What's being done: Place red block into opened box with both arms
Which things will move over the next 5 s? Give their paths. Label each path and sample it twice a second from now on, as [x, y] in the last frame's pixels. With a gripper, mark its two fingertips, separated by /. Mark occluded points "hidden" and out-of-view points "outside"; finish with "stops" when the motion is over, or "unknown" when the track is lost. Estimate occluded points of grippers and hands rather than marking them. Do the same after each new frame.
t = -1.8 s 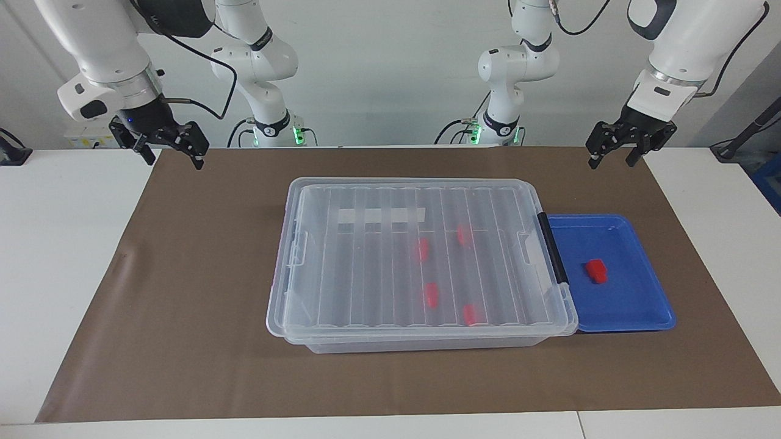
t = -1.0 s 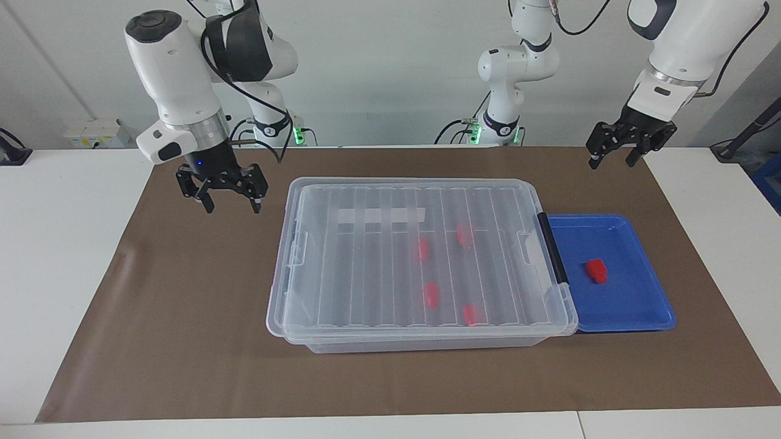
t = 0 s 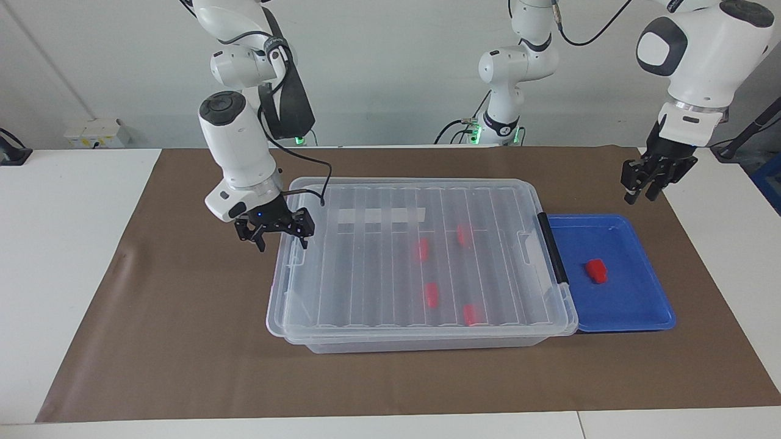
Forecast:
clear plastic box lid: [417, 257] [403, 257] [383, 257] [359, 257] [343, 257] [333, 257] [322, 257] [317, 257] stops
red block: [596, 271] [596, 271] [596, 271] [596, 271] [597, 272] [597, 272] [597, 272] [597, 272] [599, 271] [612, 260] [574, 232]
robot's left gripper: [627, 223]/[647, 219] [614, 254]/[633, 250] [606, 269]/[623, 264] [599, 280]/[616, 276] [597, 280]/[618, 275] [594, 280]/[615, 275] [591, 279]/[612, 275] [595, 280]/[607, 277] [597, 280]/[608, 277] [618, 252]/[630, 250] [600, 215]/[613, 212]
robot's right gripper: [262, 250]/[301, 248] [240, 252]/[279, 252] [215, 252]/[255, 253] [196, 249]/[236, 251] [179, 244]/[219, 248] [166, 241]/[206, 245] [156, 238]/[197, 244] [150, 236]/[191, 242] [149, 225]/[192, 231] [144, 176]/[187, 181] [149, 163]/[191, 169]

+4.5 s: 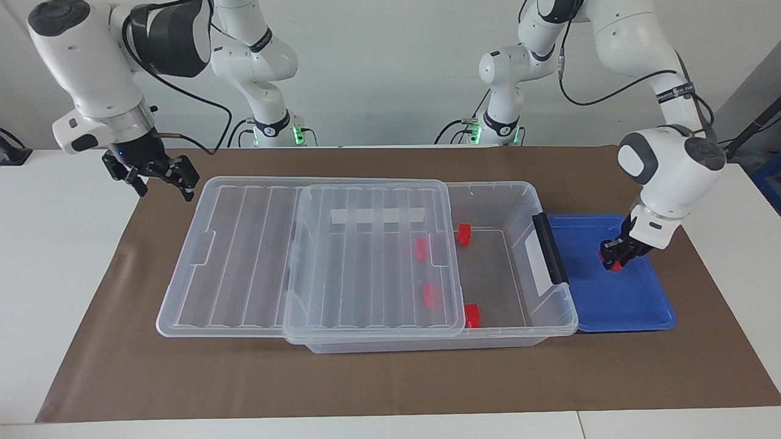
red block: [613, 260] [572, 231] [539, 218] [519, 239] [498, 267] [487, 282] stops
robot's left gripper: [619, 249]/[631, 247] [596, 215]/[609, 212] [531, 224]/[544, 219] [511, 256]/[523, 252] [491, 277]/[503, 273] [484, 290]/[495, 286] [483, 290]/[495, 286] [477, 291]/[502, 282] [473, 284]/[499, 272] [481, 268]/[508, 254] [495, 239]/[526, 223]
robot's right gripper: [144, 174]/[187, 178] [149, 163]/[191, 169] [163, 163]/[206, 168] [166, 160]/[209, 165] [166, 160]/[209, 165] [164, 161]/[206, 166] [168, 165]/[208, 170] [171, 177]/[180, 177] [155, 197]/[156, 197] [163, 236]/[163, 236] [173, 251]/[173, 251]

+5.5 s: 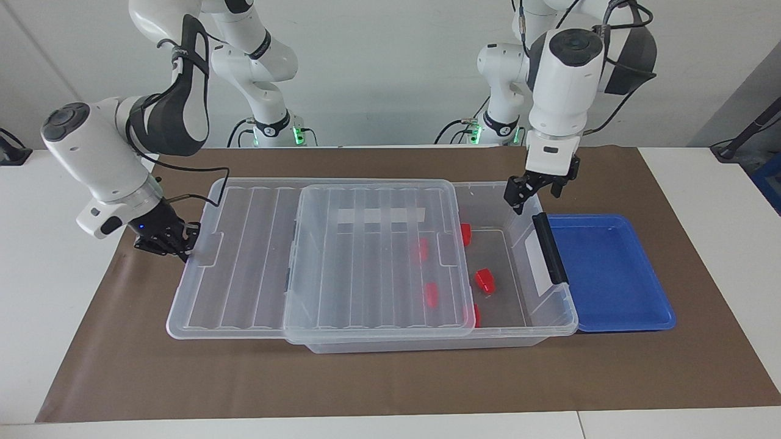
clear plastic box lid: [325, 257] [352, 257] [381, 257] [398, 257] [407, 257] [412, 257] stops
robot's left gripper: [520, 212]/[554, 196] [587, 173]/[626, 162] [592, 148]/[631, 139] [594, 146]/[632, 140] [584, 153]/[620, 149] [585, 155]/[622, 152] [584, 161]/[621, 159] [586, 162]/[623, 159] [586, 163]/[623, 160] [589, 170]/[627, 167] [599, 171]/[638, 166]
robot's right gripper: [188, 259]/[189, 259] [224, 261]/[224, 261] [250, 259]/[250, 258] [263, 257]/[263, 257] [269, 256]/[270, 255] [277, 255]/[277, 255] [265, 257]/[266, 257] [212, 234]/[232, 235] [160, 166]/[204, 172] stops

